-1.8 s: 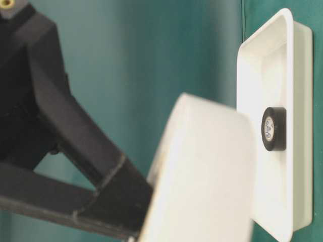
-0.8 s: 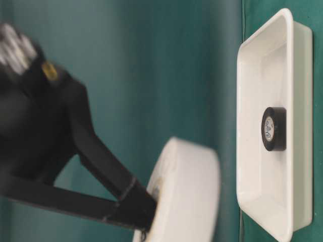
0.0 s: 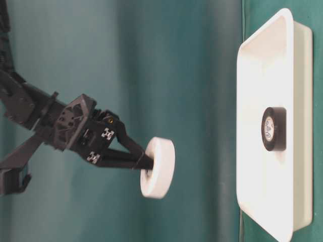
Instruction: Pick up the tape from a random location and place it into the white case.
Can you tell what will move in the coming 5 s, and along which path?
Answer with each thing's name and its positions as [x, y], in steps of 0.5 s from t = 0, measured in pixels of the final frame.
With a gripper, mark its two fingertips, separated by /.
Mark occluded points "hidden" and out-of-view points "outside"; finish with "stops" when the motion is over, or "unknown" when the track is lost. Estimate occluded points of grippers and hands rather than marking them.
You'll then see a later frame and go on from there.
white tape roll: [157, 168] [166, 124] [172, 85] [169, 72] [169, 72] [172, 72] [202, 73] [250, 74] [267, 72] [269, 73] [272, 74]
right gripper: [158, 167]/[159, 164] [167, 124]/[168, 121] [173, 86]/[173, 84] [169, 73]/[170, 71] [169, 73]/[170, 71] [172, 72]/[173, 71] [202, 74]/[203, 72] [250, 75]/[250, 73] [266, 74]/[267, 72] [256, 75]/[256, 74] [229, 77]/[230, 76]

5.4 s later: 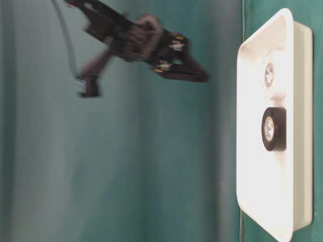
right gripper: [208, 79]/[209, 78] [178, 89]/[185, 86] [163, 103]/[179, 98] outside outside outside outside outside outside outside outside

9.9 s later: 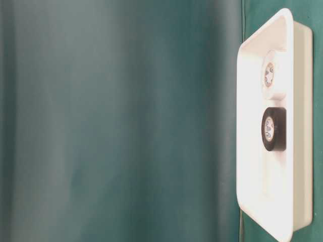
yellow tape roll: hidden hidden hidden hidden hidden hidden [169, 234] [165, 199] [161, 178] [164, 179] [185, 182]
left gripper: outside outside outside outside outside outside outside [167, 203]/[165, 198] [163, 182]/[161, 177] [166, 184]/[164, 179] [186, 186]/[185, 181]

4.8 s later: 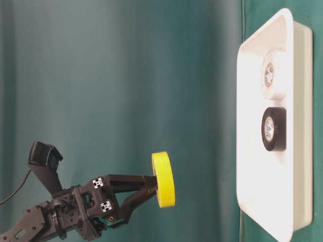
yellow tape roll: [164, 179] [221, 186] [243, 184] [264, 181] [277, 180] stops
left gripper: [166, 184]/[164, 179] [222, 189]/[220, 185] [244, 187]/[243, 183] [266, 184]/[265, 180] [277, 179]/[276, 177] [231, 174]/[230, 172] [194, 178]/[192, 175] [186, 191]/[180, 185] [179, 213]/[167, 199] [161, 230]/[152, 212] outside

